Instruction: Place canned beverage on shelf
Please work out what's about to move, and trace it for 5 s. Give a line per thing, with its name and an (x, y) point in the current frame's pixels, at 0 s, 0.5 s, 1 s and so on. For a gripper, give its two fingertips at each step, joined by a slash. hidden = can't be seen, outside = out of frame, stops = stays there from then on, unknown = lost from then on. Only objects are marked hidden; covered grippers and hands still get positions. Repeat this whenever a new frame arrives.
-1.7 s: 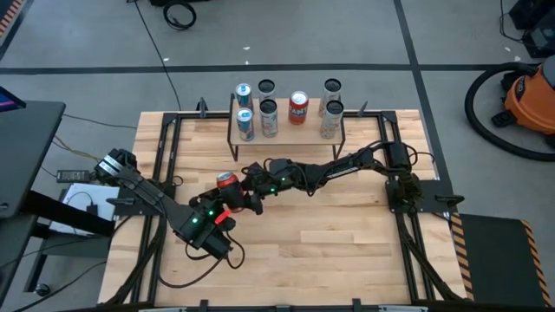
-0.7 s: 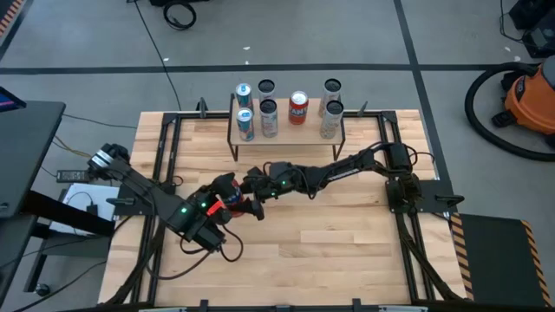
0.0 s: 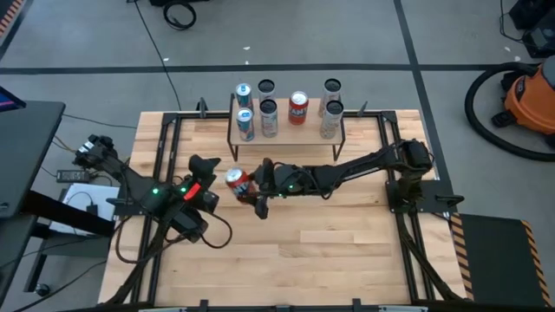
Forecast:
red soda can: (240, 185) (270, 156) (296, 136) (314, 144) (320, 162) (317, 164) (317, 162) (320, 156) (323, 149) (305, 146) (282, 142)
robot's right gripper: (236, 197)/(240, 179) (261, 166)/(271, 147) (287, 139)/(301, 121) (308, 149)/(325, 133) (303, 172)/(321, 159) (305, 168)/(323, 160) (305, 164)/(323, 157) (316, 162)/(334, 150) (317, 155)/(335, 142) (297, 153)/(313, 139) (274, 152)/(288, 137)

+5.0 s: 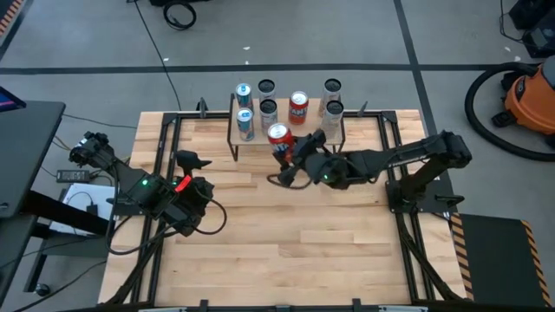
red soda can: (282, 142) (284, 137) (287, 133) (292, 124) (313, 116) (330, 123) (321, 137) (309, 143) (306, 147) (303, 145) (302, 141)
robot's right gripper: (274, 152)/(288, 137) (279, 137)/(294, 122) (283, 138)/(297, 123) (280, 135)/(293, 116) (302, 125)/(317, 107) (318, 132)/(332, 116) (311, 147)/(322, 132) (297, 150)/(310, 136) (297, 152)/(310, 140) (293, 148)/(307, 137) (293, 145)/(308, 135)

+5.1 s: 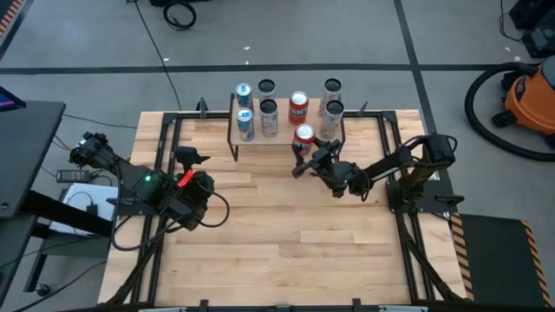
red soda can: (303, 140) (302, 134) (301, 128) stops
robot's right gripper: (293, 144)/(308, 134) (290, 137)/(306, 127) (290, 133)/(305, 124) (289, 133)/(305, 124) (288, 134)/(306, 122) (289, 132)/(308, 120) (292, 134)/(312, 122) (292, 144)/(313, 131) (297, 147)/(315, 137) (296, 147)/(307, 140) (300, 141)/(304, 140)

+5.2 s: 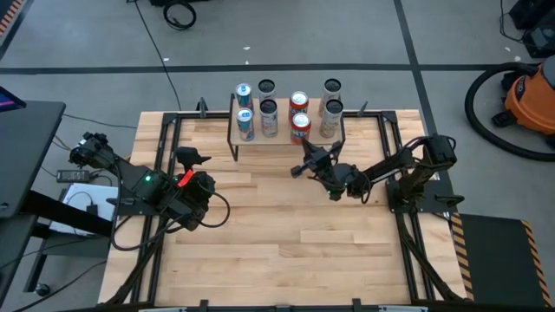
robot's left gripper: (211, 157)/(215, 180) (211, 157)/(215, 180) (211, 157)/(215, 180) (205, 155)/(211, 179) (189, 165)/(192, 191) (199, 195)/(193, 220) (192, 245)/(170, 264) (192, 248)/(170, 266) (182, 238)/(159, 256) stops
robot's right gripper: (302, 139)/(302, 139) (303, 135)/(304, 135) (307, 131)/(307, 131) (313, 134)/(313, 134) (347, 136)/(348, 135) (356, 165)/(356, 165) (354, 205)/(353, 205) (358, 220)/(358, 219) (365, 220)/(364, 219) (397, 246)/(396, 245) (396, 244)/(395, 243)

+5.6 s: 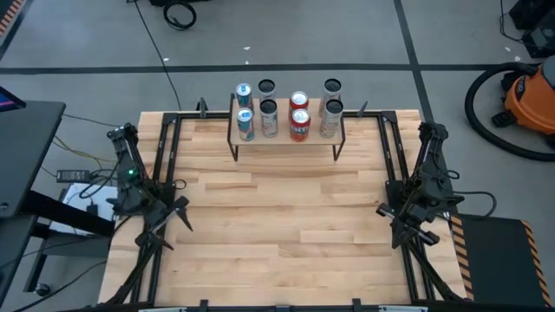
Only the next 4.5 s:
robot's left gripper: (192, 232)/(173, 250) (180, 249)/(157, 263) stops

